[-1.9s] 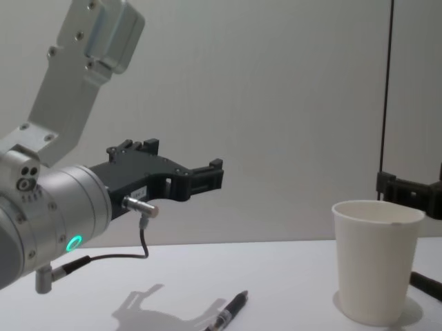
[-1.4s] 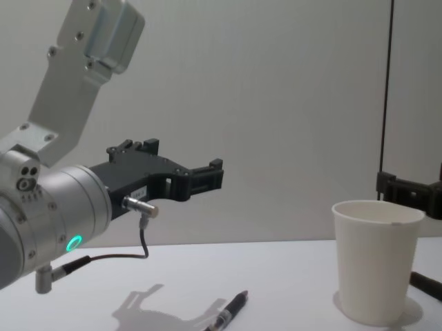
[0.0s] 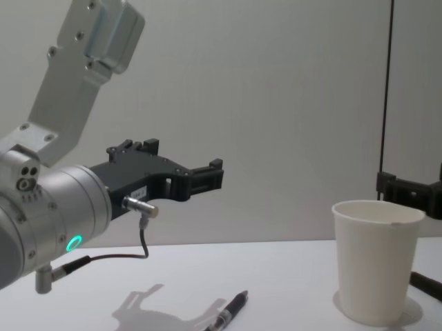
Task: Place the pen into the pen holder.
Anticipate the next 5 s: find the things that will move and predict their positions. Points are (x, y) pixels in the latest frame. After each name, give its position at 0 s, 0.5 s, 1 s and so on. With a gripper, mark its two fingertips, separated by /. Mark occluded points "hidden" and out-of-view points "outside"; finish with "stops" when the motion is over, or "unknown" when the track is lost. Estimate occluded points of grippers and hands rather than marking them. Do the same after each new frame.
right gripper: (382, 185)/(441, 172) (391, 151)/(441, 143) (400, 117)/(441, 114) outside outside outside outside (432, 250)/(441, 238) (418, 271)/(441, 256) (415, 282)/(441, 265) (414, 290)/(441, 268)

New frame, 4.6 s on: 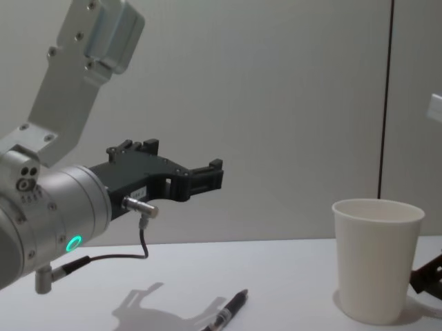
black marker with red ends: (439, 290) (439, 290) (439, 290) (439, 290) (439, 290) (439, 290) (439, 289) (440, 289) (440, 281) (441, 234) (441, 177)
right gripper: (415, 284)/(441, 266) (414, 292)/(441, 269) (415, 294)/(441, 272) (417, 297)/(441, 275) (418, 297)/(441, 276) (421, 297)/(440, 279) (425, 295)/(441, 280) (430, 293)/(441, 280) (435, 283)/(441, 273) (435, 233)/(441, 225) (436, 173)/(441, 166)

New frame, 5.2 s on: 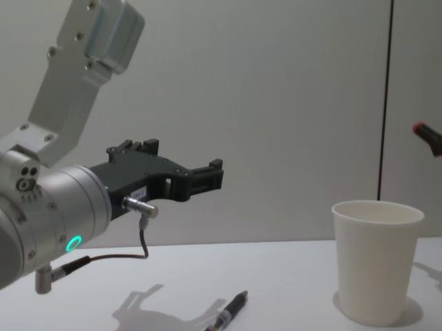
black marker with red ends: (441, 153) (425, 132) (408, 124) (392, 137) (380, 140) (372, 134) (365, 152) (358, 177) (354, 212) (359, 231) (362, 230)
right gripper: (436, 148)/(441, 141) (403, 111)/(413, 105) (377, 94)/(390, 89) (364, 109)/(377, 104) (353, 112)/(367, 108) (346, 106)/(362, 102) (337, 124)/(354, 120) (327, 138)/(350, 132) (316, 145)/(353, 135) (312, 144)/(361, 131) (350, 130)/(399, 118)

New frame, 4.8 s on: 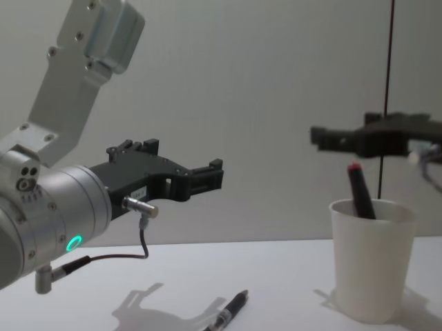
black marker with red ends: (369, 228) (353, 234) (363, 232) (358, 235) stops
left gripper: (153, 148)/(218, 173) (153, 148)/(218, 173) (153, 149)/(218, 174) (155, 162)/(219, 188) (166, 207)/(229, 236) (186, 266)/(250, 301) (191, 296)/(256, 330) (186, 306)/(251, 330) (183, 310)/(248, 330) (180, 312)/(247, 330) (177, 310)/(246, 330)
right gripper: (316, 137)/(370, 122) (403, 120)/(441, 112) outside outside outside outside outside outside outside outside outside

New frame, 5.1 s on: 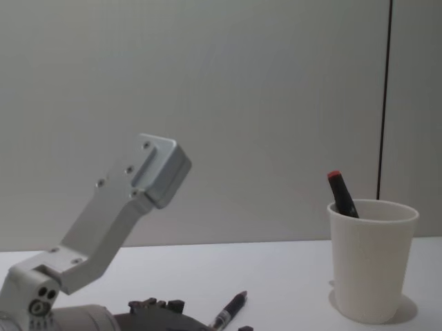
clear pen with black grip: (223, 319) (223, 319) (223, 319) (223, 319) (223, 319) (223, 319) (222, 320) (222, 321) (222, 321) (229, 324) (231, 325)
left gripper: (177, 309)/(246, 330) (177, 310)/(246, 330) (178, 318)/(247, 330) (181, 321)/(246, 330) (188, 324)/(239, 330) (195, 327)/(231, 330) (198, 328)/(227, 330) (200, 330)/(224, 330) (202, 330)/(220, 330) (205, 330)/(217, 330) (205, 330)/(216, 330)

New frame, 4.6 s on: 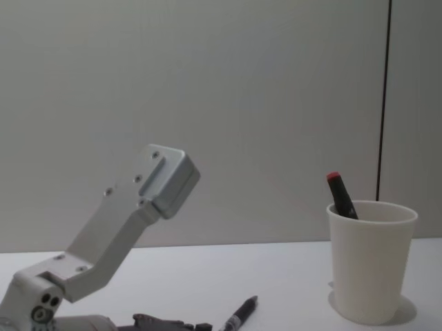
clear pen with black grip: (231, 325) (231, 325) (231, 324) (232, 314) (233, 261) (235, 208) (267, 125) (305, 32) (318, 0) (322, 0) hidden
left gripper: (205, 330)/(216, 330) (205, 330)/(216, 330) (204, 330)/(216, 330) (204, 320)/(216, 322) (206, 271)/(220, 275) (208, 223)/(223, 229) (236, 142)/(254, 148) (273, 54)/(294, 57) (285, 18)/(307, 21) (290, 8)/(312, 11) (291, 6)/(313, 10)

